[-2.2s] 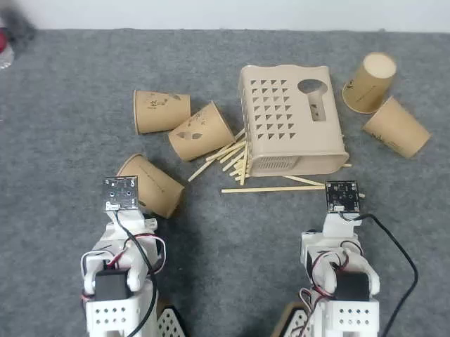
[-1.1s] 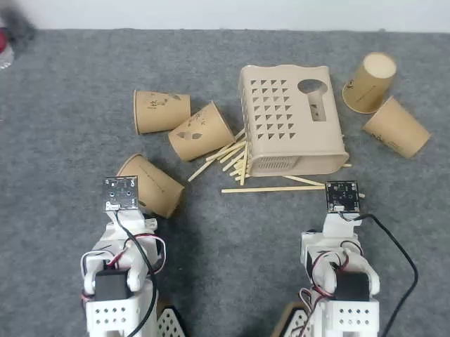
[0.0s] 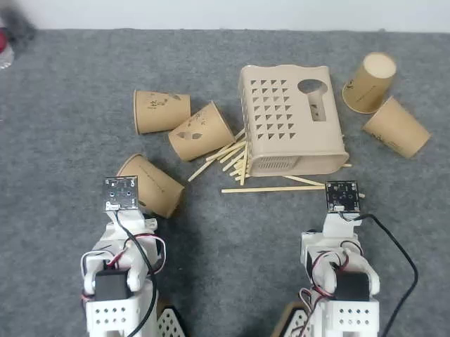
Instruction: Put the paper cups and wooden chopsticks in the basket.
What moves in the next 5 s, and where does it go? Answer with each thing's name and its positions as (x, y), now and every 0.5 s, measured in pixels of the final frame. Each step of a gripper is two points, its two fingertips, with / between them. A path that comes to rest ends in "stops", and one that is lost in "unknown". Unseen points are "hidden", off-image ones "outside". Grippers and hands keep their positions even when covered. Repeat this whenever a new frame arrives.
left gripper: (136, 213)/(144, 213) (136, 213)/(144, 213) (140, 213)/(148, 213) (155, 214)/(163, 217) (163, 215)/(171, 218) (159, 193)/(169, 194) (141, 172)/(149, 170) (126, 164)/(136, 162) (126, 162)/(144, 160) (128, 160)/(146, 158) (129, 160)/(146, 157)
right gripper: (311, 230)/(319, 230) (311, 230)/(319, 230) (310, 230)/(318, 230) (305, 228)/(315, 227) (310, 214)/(322, 213) (332, 198)/(345, 198) (349, 166)/(369, 167) (338, 119)/(366, 117) (314, 91)/(344, 83) (313, 98)/(342, 89) (313, 96)/(338, 88)

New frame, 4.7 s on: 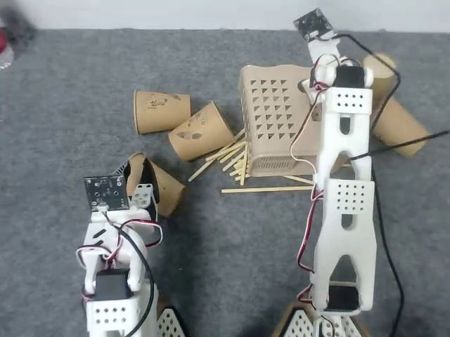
beige plastic basket: (292, 120) (290, 119) (287, 122) (286, 112) (291, 126) (284, 148) (278, 177) (277, 186) (275, 179) (276, 178) (276, 176)
left gripper: (129, 160)/(146, 157) (129, 160)/(146, 157) (129, 160)/(146, 157) (129, 160)/(146, 157) (129, 161)/(147, 158) (128, 162)/(146, 160) (142, 160)/(161, 160) (159, 127)/(186, 133) (187, 102)/(217, 109) (224, 112)/(247, 115) (236, 122)/(258, 133)
right gripper: (314, 97)/(343, 88) (311, 95)/(335, 88) (314, 94)/(328, 90) (324, 75)/(340, 71) (345, 72)/(364, 65) (348, 104)/(369, 93) (339, 140)/(357, 124) (332, 146)/(348, 130) (330, 143)/(344, 127) stops

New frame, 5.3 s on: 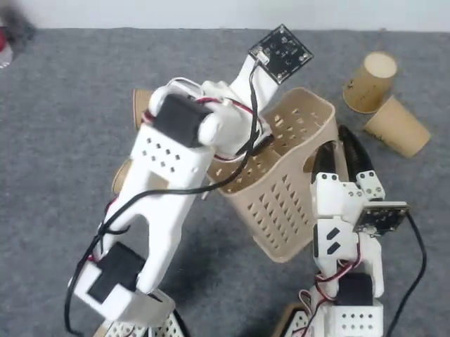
beige plastic basket: (276, 174) (279, 180) (276, 162) (273, 154) (274, 166) (294, 167) (294, 162) (297, 156) stops
left gripper: (243, 128)/(264, 145) (246, 132)/(263, 150) (247, 139)/(255, 148) (247, 140)/(255, 148) (250, 136)/(257, 143) (250, 139)/(257, 147) (245, 135)/(252, 143) (244, 125)/(260, 141) (217, 108)/(241, 120) (174, 86)/(203, 87) (136, 99)/(165, 93)
right gripper: (328, 142)/(342, 125) (328, 142)/(342, 125) (329, 142)/(344, 128) (326, 138)/(342, 136) (324, 161)/(361, 146) (328, 166)/(369, 152) (330, 159)/(362, 157) (321, 169)/(341, 163) (347, 170)/(367, 167) (397, 167)/(425, 169) (409, 148)/(439, 153)

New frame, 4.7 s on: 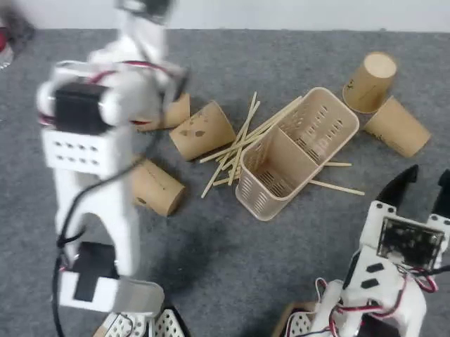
brown paper cup: (397, 128) (397, 128) (397, 128) (406, 133) (415, 138) (429, 143) (444, 148) (448, 153) (449, 152) hidden hidden
left gripper: (156, 77)/(188, 73) (122, 113)/(149, 106) (88, 149)/(109, 139) (89, 148)/(109, 139) (91, 148)/(108, 138) (91, 147)/(108, 138) (91, 147)/(108, 138) (92, 148)/(109, 140) stops
right gripper: (416, 165)/(448, 170) (404, 136)/(433, 141) (391, 107)/(419, 112) (392, 115)/(415, 118) (393, 123)/(411, 123) (412, 130)/(424, 129) (442, 136)/(449, 136) outside outside (442, 135)/(449, 137) (445, 143)/(449, 144)

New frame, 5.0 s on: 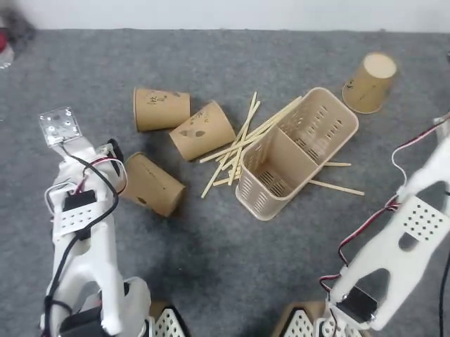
brown paper cup: hidden hidden hidden (406, 114) (371, 115) (338, 116) (320, 128) stops
right gripper: (445, 143)/(449, 144) outside outside (378, 132)/(390, 123) (345, 133)/(357, 124) (318, 133)/(329, 124) (314, 132)/(339, 117) (396, 102)/(422, 95) (387, 95)/(411, 91) (380, 100)/(401, 98) (391, 149)/(406, 149)

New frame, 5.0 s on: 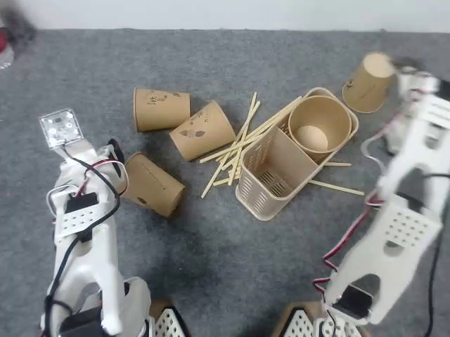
brown paper cup: (369, 84) (369, 84) (369, 84) (374, 86) (380, 122) (380, 124) (381, 124) (390, 132) (417, 152) (426, 163) (430, 170)
right gripper: (391, 149)/(406, 149) (430, 109)/(448, 111) (376, 85)/(398, 86) (383, 90)/(404, 91) (416, 136)/(435, 138) (429, 107)/(440, 109) (379, 104)/(399, 102) (384, 118)/(397, 113) (417, 137)/(428, 132) (433, 149)/(442, 145) (443, 157)/(449, 153)

